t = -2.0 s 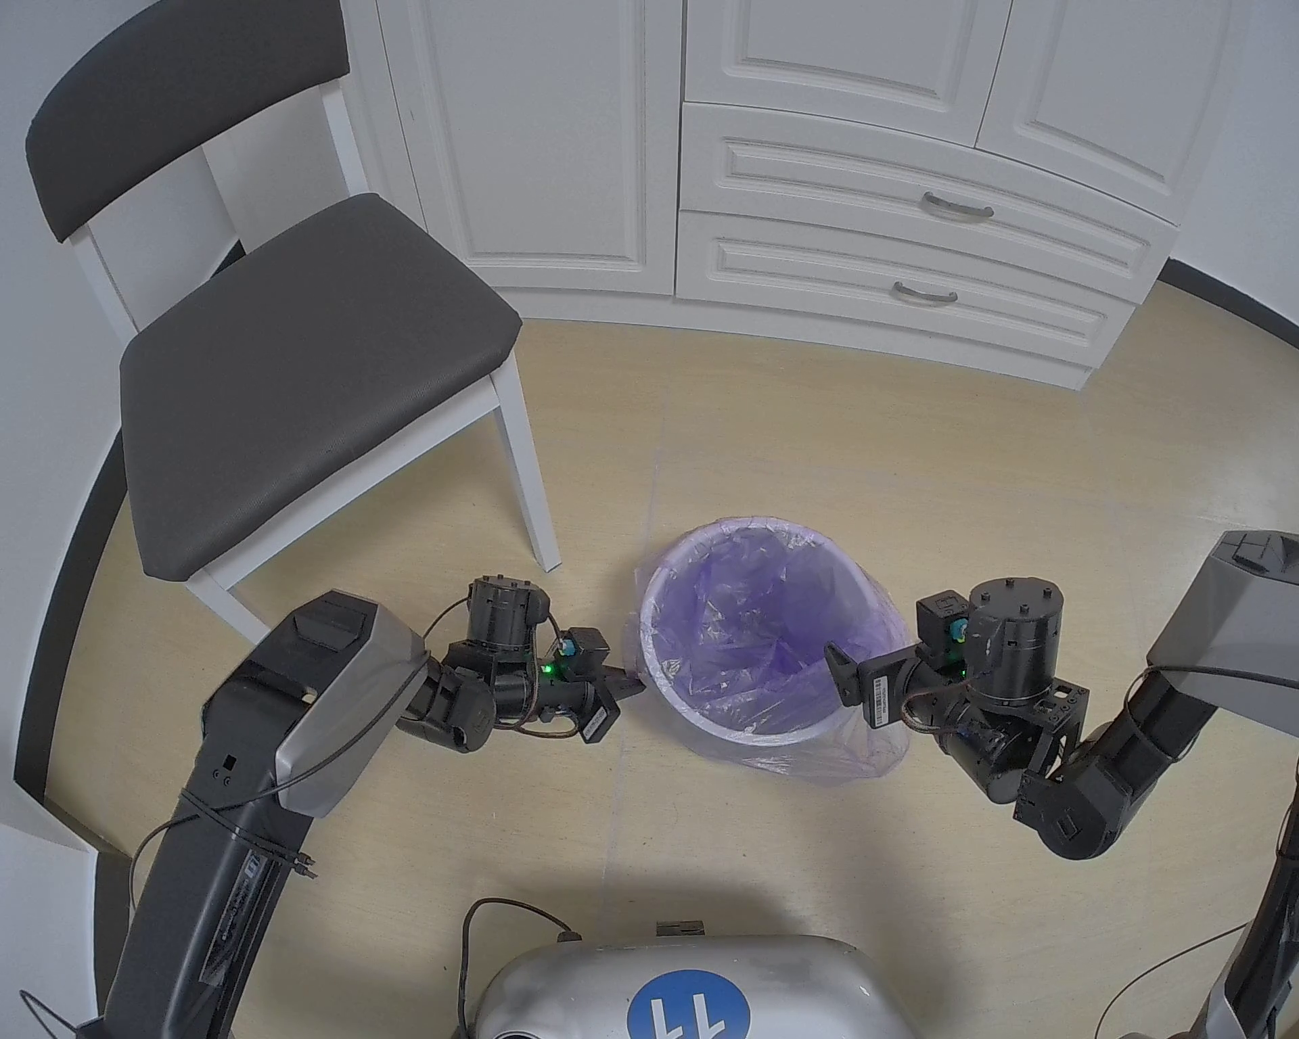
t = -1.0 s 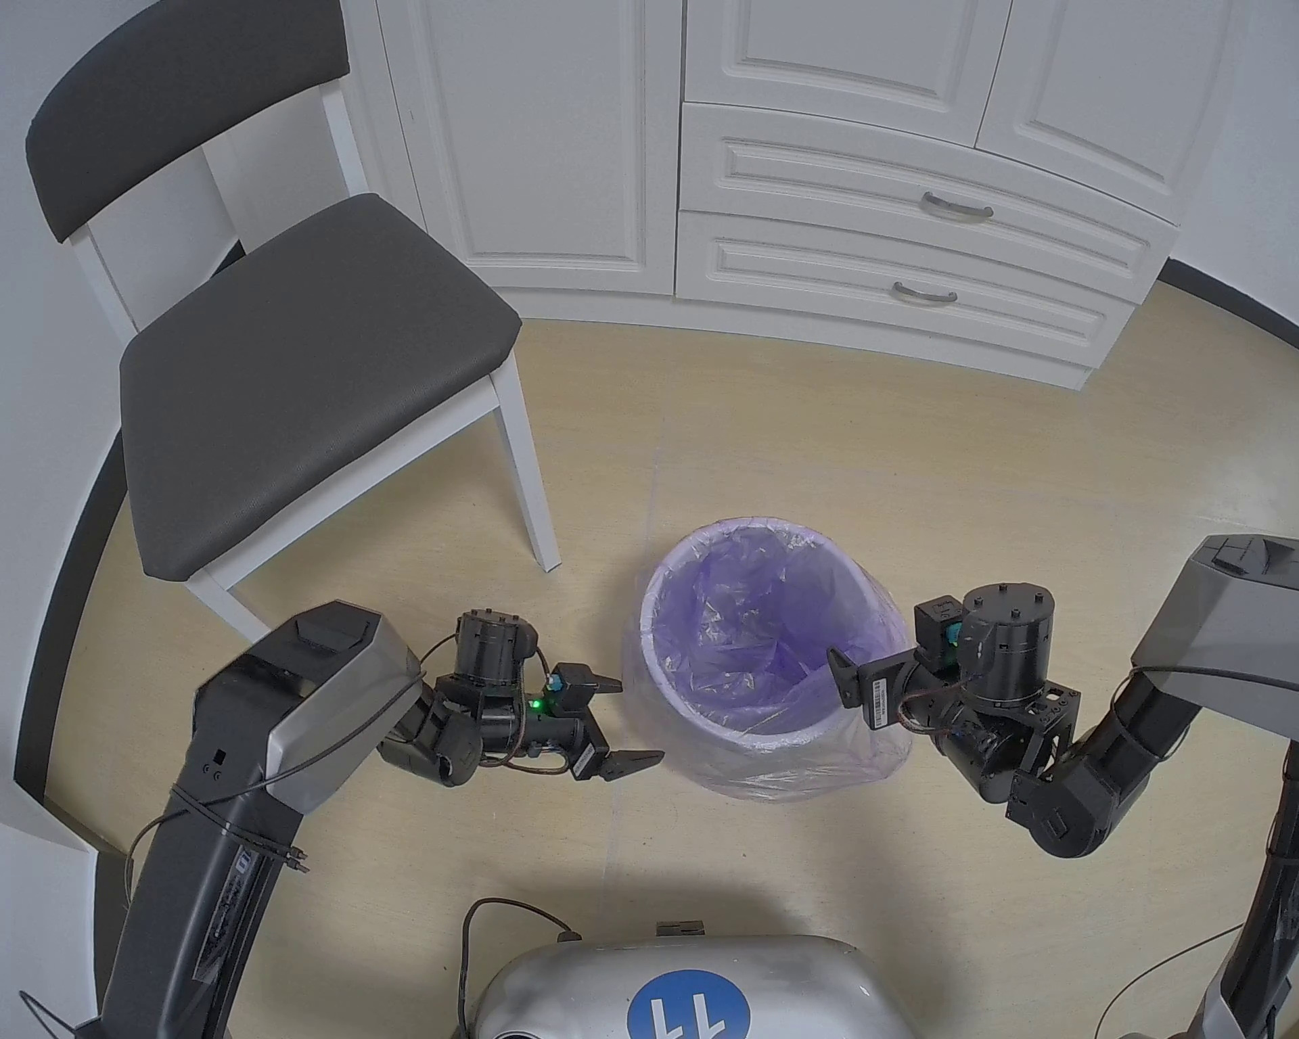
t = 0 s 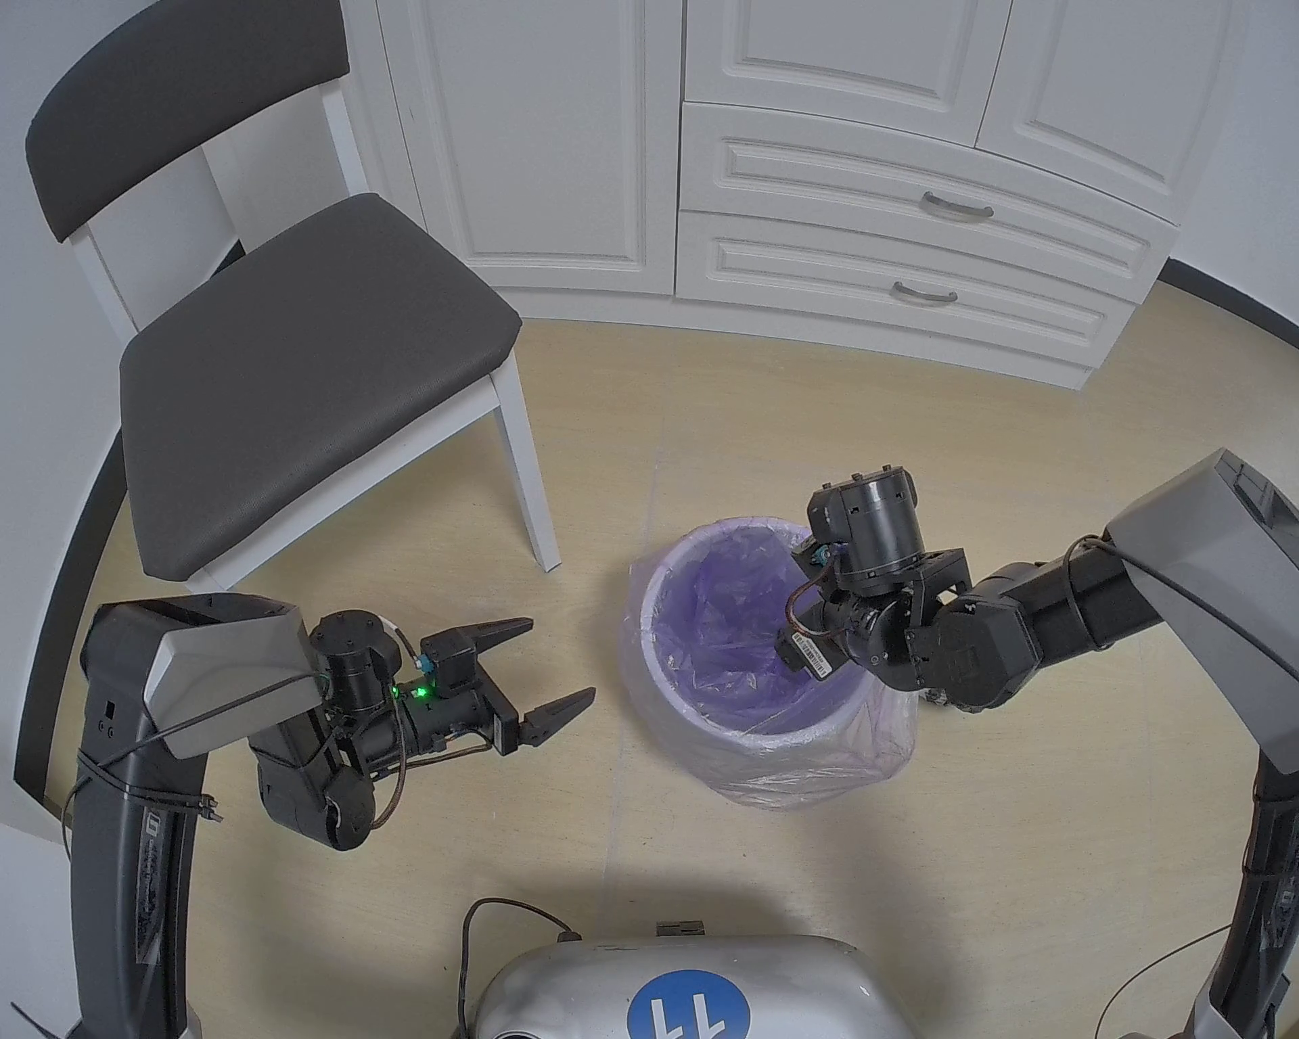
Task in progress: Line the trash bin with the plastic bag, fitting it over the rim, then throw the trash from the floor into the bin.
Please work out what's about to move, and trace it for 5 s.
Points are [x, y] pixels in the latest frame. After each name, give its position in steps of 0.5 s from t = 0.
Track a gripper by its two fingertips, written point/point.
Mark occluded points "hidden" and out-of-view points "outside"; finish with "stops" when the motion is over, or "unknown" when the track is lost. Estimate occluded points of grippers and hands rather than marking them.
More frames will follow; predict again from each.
robot's left gripper: [530, 625]/[591, 690] [474, 611]/[553, 653] [446, 596]/[537, 629] [449, 586]/[544, 618] [442, 597]/[537, 628] [433, 610]/[527, 640] [428, 616]/[522, 647] [430, 619]/[524, 651] [430, 619]/[524, 650] [392, 636]/[487, 665] [354, 645]/[450, 669]
robot's right gripper: [789, 630]/[871, 562] [810, 653]/[890, 582] [836, 697]/[902, 614] [826, 687]/[896, 607] [782, 642]/[845, 566] [833, 699]/[890, 617] [855, 693]/[914, 608] [860, 690]/[924, 609] [860, 645]/[938, 571] [918, 617]/[999, 569] [880, 659]/[954, 623]

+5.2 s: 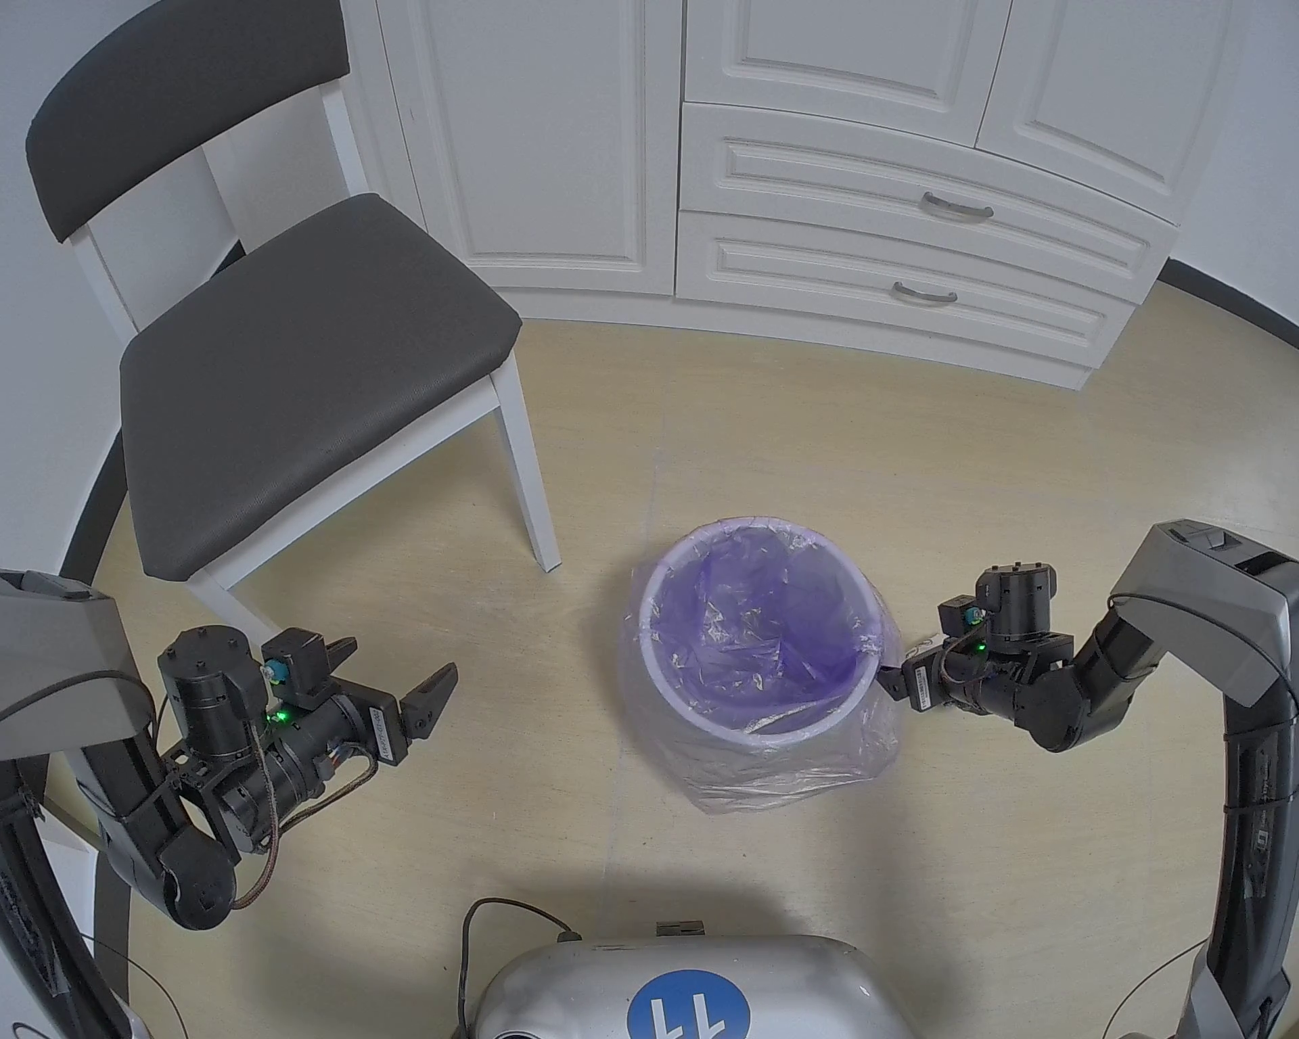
robot's left gripper: [353, 645]/[449, 669] [354, 652]/[450, 677] [350, 656]/[446, 680] [321, 659]/[414, 677] [322, 666]/[415, 685] [318, 686]/[413, 710] [311, 697]/[408, 726] [309, 697]/[407, 727] [309, 696]/[406, 725] [315, 696]/[413, 728] [342, 684]/[448, 719]
robot's right gripper: [880, 670]/[952, 638] [855, 686]/[923, 667] [856, 686]/[924, 668] [836, 610]/[904, 594] [839, 628]/[907, 614] [878, 655]/[946, 618] [852, 713]/[913, 678] [837, 707]/[898, 685] [838, 683]/[900, 665] [850, 676]/[911, 656] [912, 627]/[974, 597]

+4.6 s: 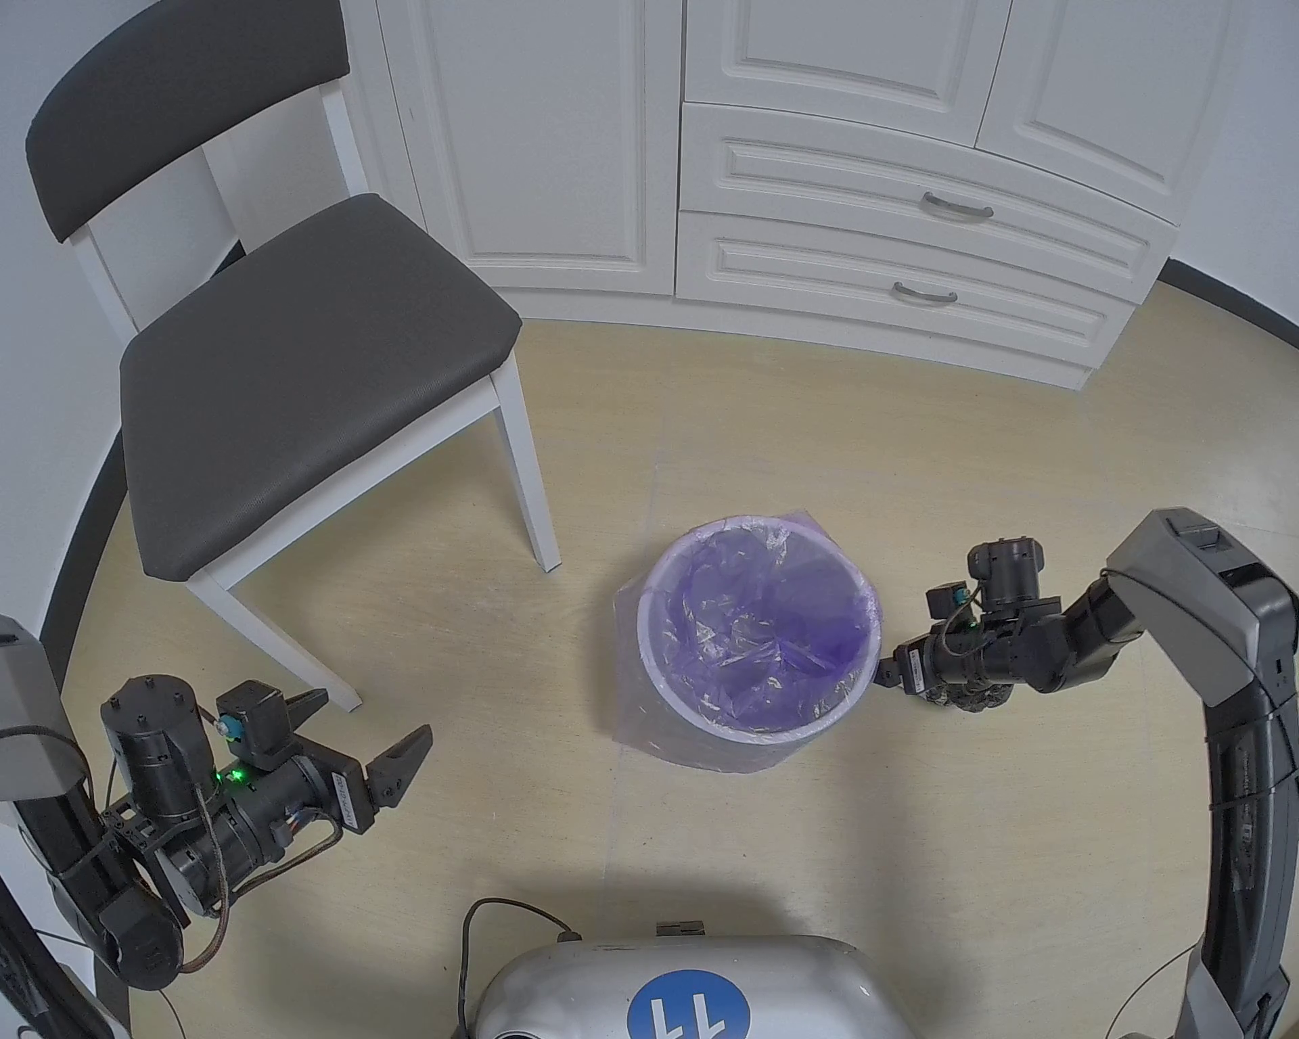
robot's left gripper: [324, 697]/[424, 731] [334, 682]/[441, 714] [308, 666]/[417, 685] [333, 670]/[442, 689] [417, 615]/[515, 618] [518, 606]/[600, 613] [557, 625]/[633, 635] [574, 628]/[647, 637] [567, 648]/[638, 667] [547, 611]/[604, 654] [579, 592]/[622, 650]
robot's right gripper: [860, 671]/[921, 646] [909, 610]/[973, 583] [845, 619]/[913, 602] [837, 644]/[904, 625] [870, 598]/[940, 581] [904, 548]/[976, 536] [923, 533]/[994, 522] [925, 536]/[995, 525] [927, 539]/[998, 528] [926, 547]/[997, 533] [925, 565]/[993, 545]

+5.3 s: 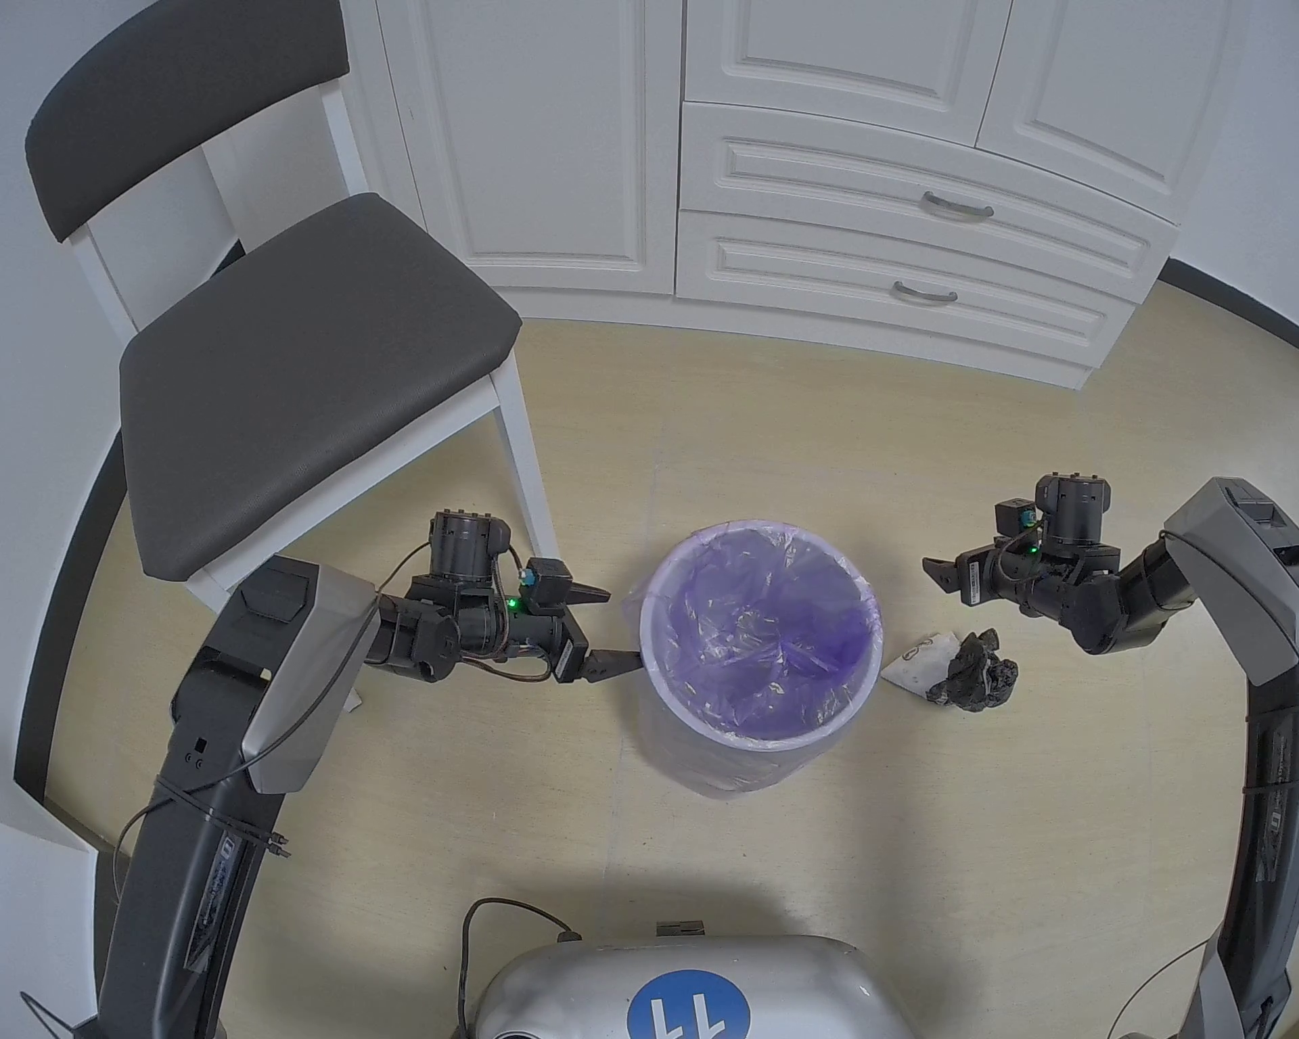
purple trash bin: [759, 645] [755, 643] [755, 643] [755, 643] [755, 643] [777, 653] [779, 664] [779, 664] [767, 670] [757, 676] [757, 684]
translucent purple plastic bag: [755, 653] [751, 653] [751, 653] [751, 653] [751, 653] [771, 662] [777, 674] [775, 674] [763, 680] [755, 686] [755, 692]
robot's left gripper: [602, 596]/[642, 655] [625, 640]/[636, 655] [616, 626]/[618, 629] [573, 567]/[613, 622] [552, 533]/[612, 571] [612, 567]/[675, 608] [613, 611]/[671, 658] [582, 614]/[640, 660] [539, 604]/[601, 644] [479, 605]/[543, 644] [467, 603]/[533, 639]
robot's right gripper: [930, 565]/[997, 544] [931, 564]/[998, 543] [930, 568]/[997, 547] [930, 571]/[997, 549] [930, 566]/[997, 544] [931, 560]/[998, 539] [917, 574]/[984, 550] [887, 606]/[954, 577] [863, 627]/[930, 594] [848, 656]/[914, 622] [835, 682]/[898, 647]

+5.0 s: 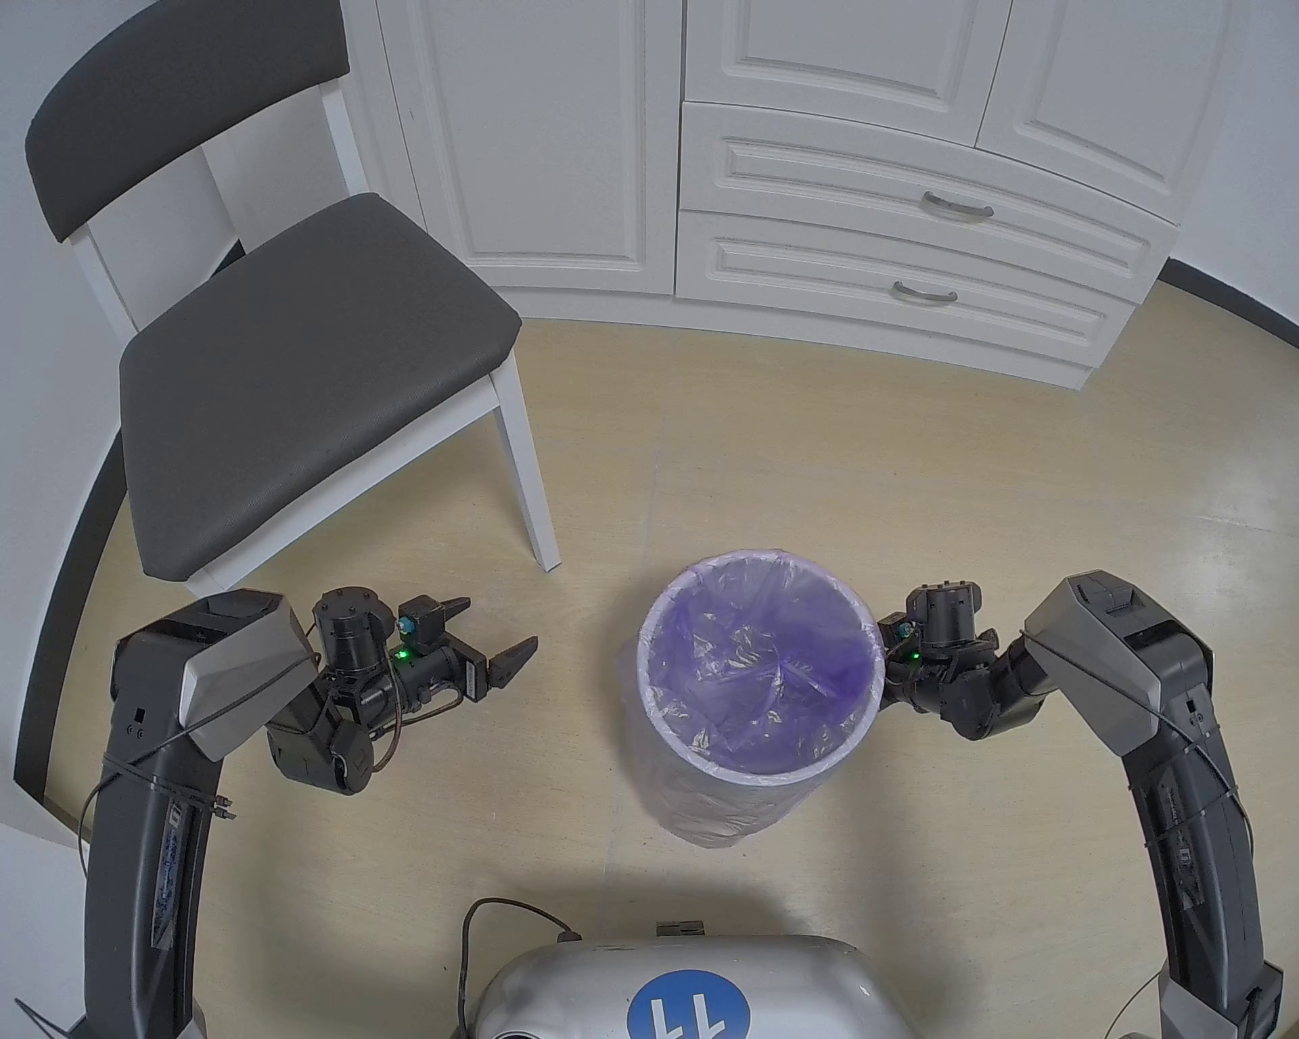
translucent purple plastic bag: [755, 692] [729, 692] stops
robot's left gripper: [467, 603]/[533, 639] [464, 613]/[531, 649] [464, 647]/[535, 686] [446, 637]/[528, 677] [438, 620]/[524, 662] [417, 627]/[506, 669] [391, 646]/[486, 674] [351, 709]/[462, 737] [303, 628]/[425, 666] [288, 618]/[413, 660] [289, 620]/[414, 663]
robot's right gripper: [835, 682]/[898, 647] [812, 675]/[876, 648] [872, 629]/[940, 604] [951, 532]/[1025, 510] [984, 445]/[1060, 433] [976, 481]/[1046, 471] [1001, 584]/[1070, 594] [1030, 579]/[1103, 588] [1030, 610]/[1104, 608] [999, 639]/[1066, 643] [956, 663]/[1016, 676]

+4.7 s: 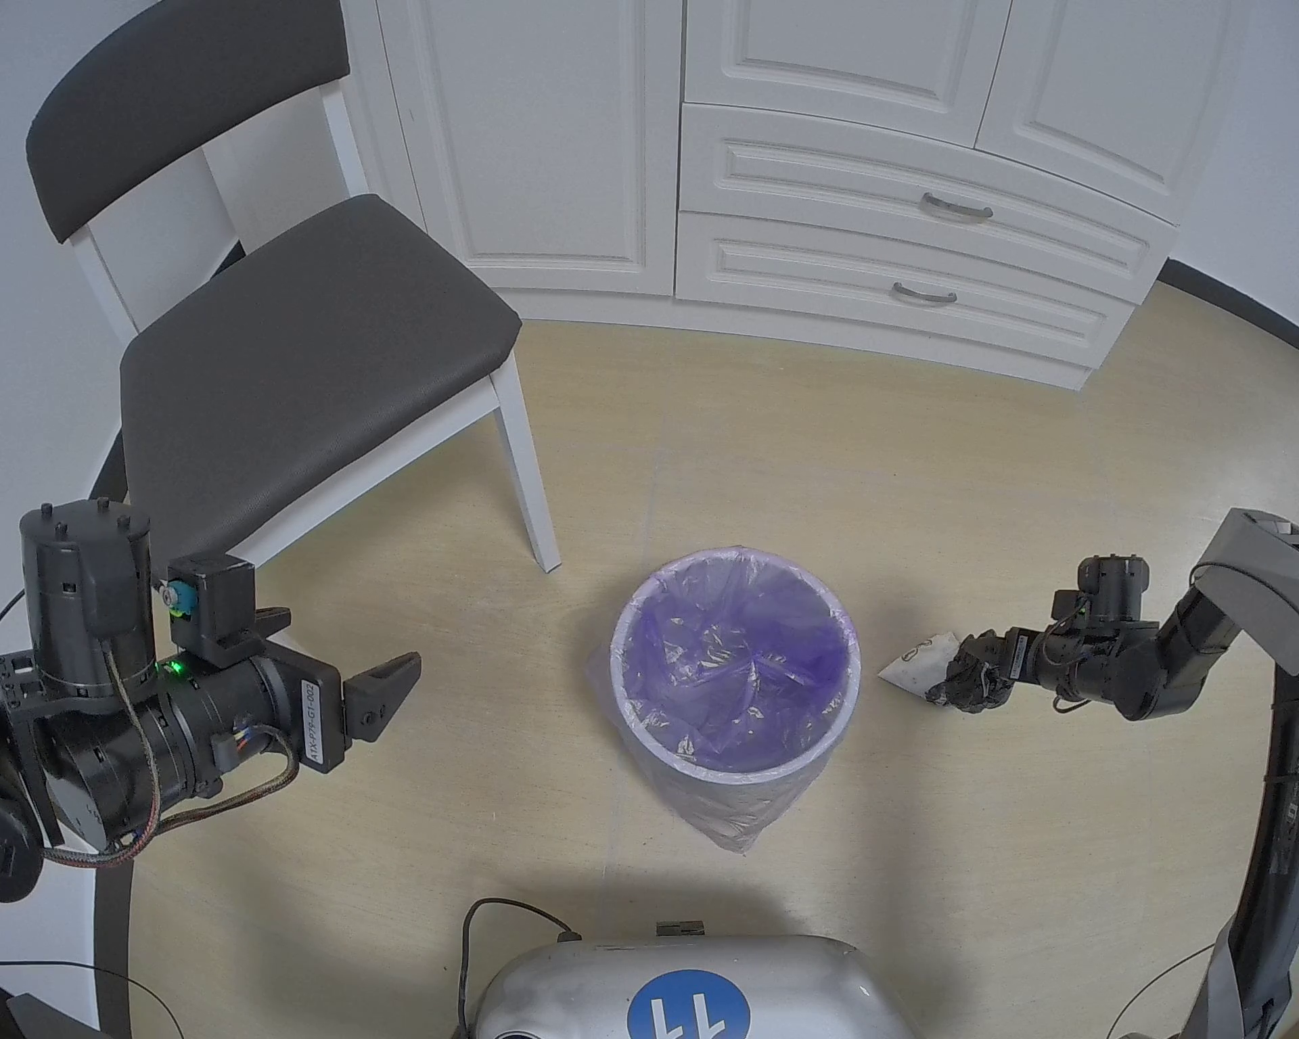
crumpled black and white trash: [952, 670] [952, 670] [952, 670] [951, 670] [945, 670] [938, 673] [941, 666] [906, 605] [870, 544] [830, 509] [769, 580]
robot's left gripper: [288, 617]/[413, 660] [290, 622]/[414, 665] [289, 622]/[414, 665] [285, 618]/[409, 666] [284, 618]/[408, 667] [269, 627]/[391, 673] [252, 614]/[375, 664] [239, 600]/[362, 649] [236, 593]/[360, 640] [213, 561]/[328, 596] [150, 488]/[247, 501]
robot's right gripper: [973, 647]/[1036, 658] [954, 667]/[1015, 680] [960, 663]/[1021, 676] [949, 669]/[1008, 685] [945, 664]/[1000, 685] [974, 684]/[978, 685] [998, 695]/[1002, 695] [1024, 677]/[1028, 674] [1023, 581]/[1024, 574] [841, 509]/[839, 501] [799, 581]/[796, 574]

